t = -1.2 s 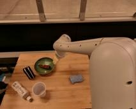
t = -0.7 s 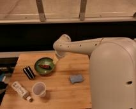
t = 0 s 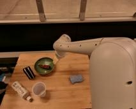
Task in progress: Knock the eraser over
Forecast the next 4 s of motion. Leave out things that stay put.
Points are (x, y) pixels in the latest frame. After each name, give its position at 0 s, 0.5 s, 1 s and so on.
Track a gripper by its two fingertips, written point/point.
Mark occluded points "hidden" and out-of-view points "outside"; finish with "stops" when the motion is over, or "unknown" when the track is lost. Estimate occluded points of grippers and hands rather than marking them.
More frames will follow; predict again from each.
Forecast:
robot's right gripper: (54, 64)/(64, 55) (54, 64)/(64, 55) (53, 64)/(63, 56) (49, 67)/(58, 57) (49, 67)/(58, 57) (41, 71)/(48, 60) (36, 75)/(43, 63) (31, 74)/(37, 62) (28, 71)/(35, 59)

